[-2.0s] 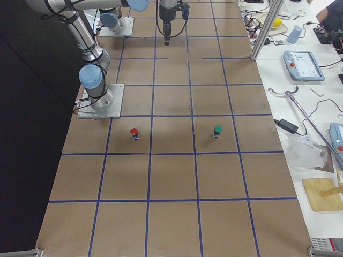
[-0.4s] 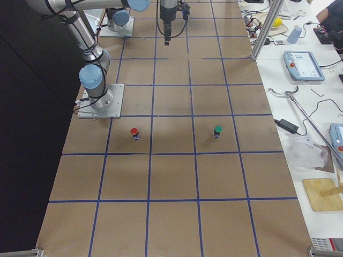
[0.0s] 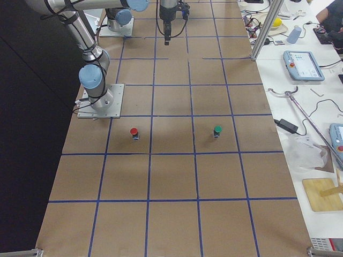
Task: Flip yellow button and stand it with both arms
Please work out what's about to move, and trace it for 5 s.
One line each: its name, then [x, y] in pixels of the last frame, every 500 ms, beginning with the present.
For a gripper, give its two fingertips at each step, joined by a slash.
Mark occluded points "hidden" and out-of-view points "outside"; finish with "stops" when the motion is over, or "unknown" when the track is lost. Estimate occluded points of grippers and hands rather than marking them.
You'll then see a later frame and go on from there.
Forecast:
robot's left gripper: outside/[177, 2] [179, 2]/[174, 7] [179, 4]/[174, 8] [179, 6]/[175, 9] [179, 5]/[176, 7] [179, 4]/[177, 5] [184, 6]/[183, 5] [183, 1]/outside outside outside outside
robot's right gripper: [167, 34]/[167, 45] [166, 34]/[167, 45] [166, 36]/[166, 47] [165, 37]/[165, 48] [165, 38]/[165, 48] [166, 39]/[165, 50] [171, 31]/[167, 43] [181, 15]/[173, 30] [186, 1]/[175, 15] outside/[174, 5] outside/[170, 2]

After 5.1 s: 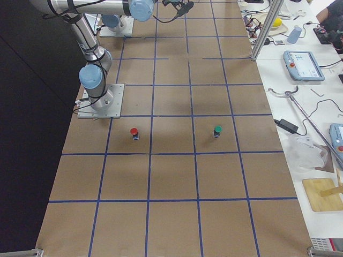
yellow push button: hidden hidden hidden hidden hidden hidden hidden [168, 31] [170, 66] [176, 97] [177, 113]
robot's left gripper: outside outside outside outside outside outside [172, 4]/outside [178, 5]/[180, 2] outside outside outside
robot's right gripper: outside/[170, 2] outside outside outside outside outside [180, 3]/[173, 8] [176, 31]/[172, 38] [176, 66]/[176, 73] [180, 95]/[183, 101] [179, 115]/[185, 118]

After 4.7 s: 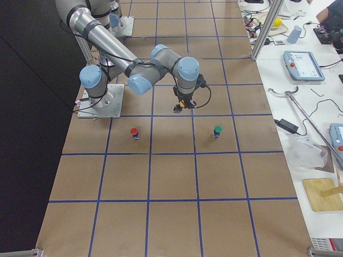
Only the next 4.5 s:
yellow push button: [178, 108] [177, 116] [175, 124] [174, 131] stops
robot's right gripper: [180, 102]/[185, 107] [179, 120]/[185, 122] [177, 122]/[184, 123] [172, 126]/[179, 126] [172, 124]/[181, 125] [168, 120]/[183, 124] [170, 108]/[183, 118] [172, 79]/[178, 93] [175, 50]/[174, 63] [168, 36]/[166, 46]

